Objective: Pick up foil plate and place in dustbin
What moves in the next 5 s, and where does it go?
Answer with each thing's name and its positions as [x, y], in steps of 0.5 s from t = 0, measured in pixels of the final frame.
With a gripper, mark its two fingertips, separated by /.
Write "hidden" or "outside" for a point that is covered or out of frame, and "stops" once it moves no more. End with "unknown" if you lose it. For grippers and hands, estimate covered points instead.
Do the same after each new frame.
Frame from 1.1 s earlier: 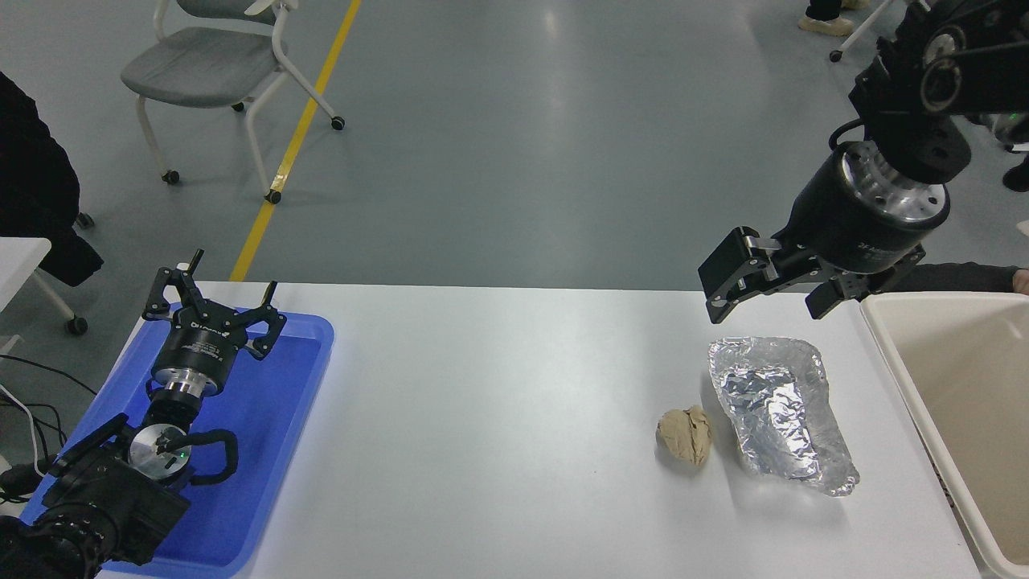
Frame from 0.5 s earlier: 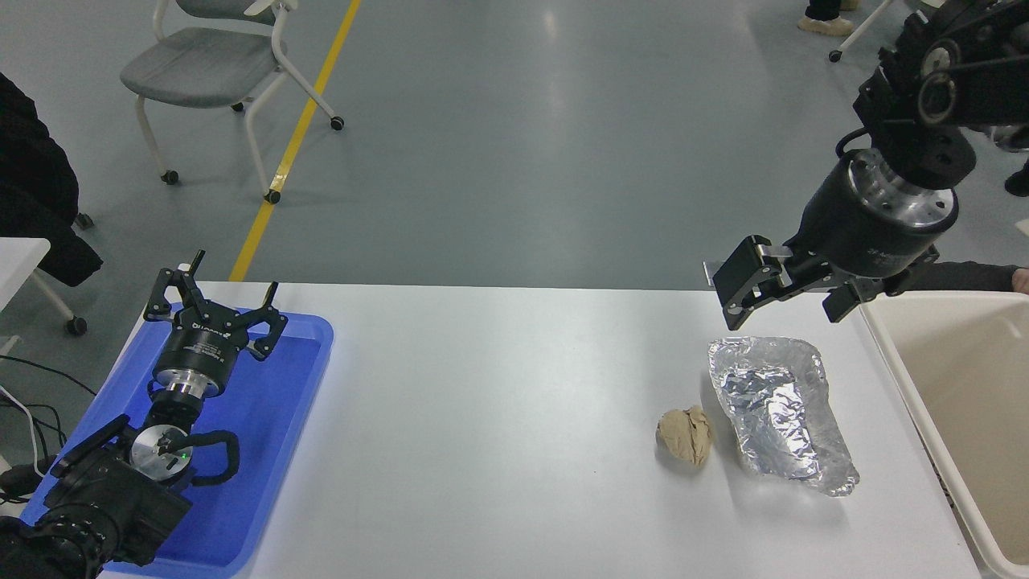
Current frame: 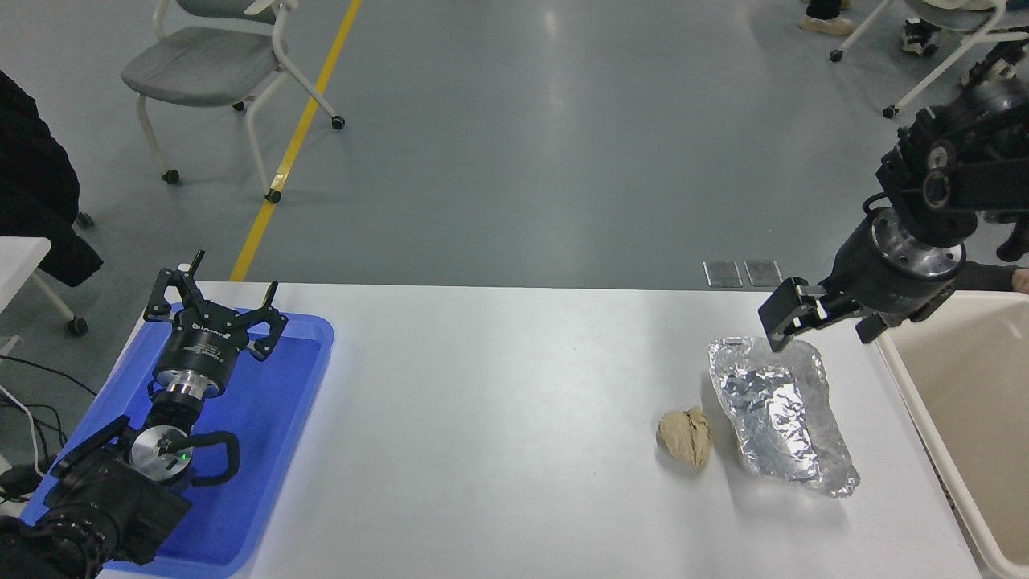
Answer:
crumpled aluminium foil plate: [780, 413] [780, 413] [780, 413] [779, 414] [776, 412] [793, 383] [851, 294] [897, 230] [966, 232] [1027, 307] [1012, 381]
robot's right gripper: [788, 347]/[870, 339] [808, 390]/[877, 385] [799, 424]/[862, 426] [815, 427]/[815, 427] [810, 421]/[810, 421] [836, 388]/[836, 388] [901, 286]/[901, 286] [972, 204]/[972, 204] outside outside outside

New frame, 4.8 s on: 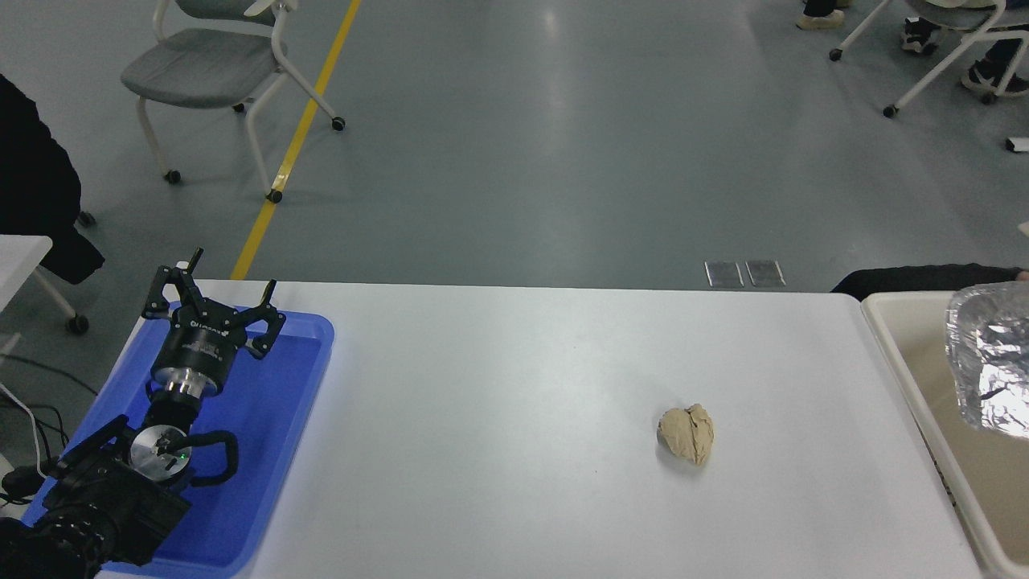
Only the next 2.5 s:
crumpled aluminium foil plate: [1027, 362] [989, 408] [1000, 487] hidden hidden hidden
robot's right gripper: outside [1003, 407]/outside [972, 374]/outside [912, 303]/[993, 301] [788, 321]/[864, 315] [702, 321]/[778, 319]

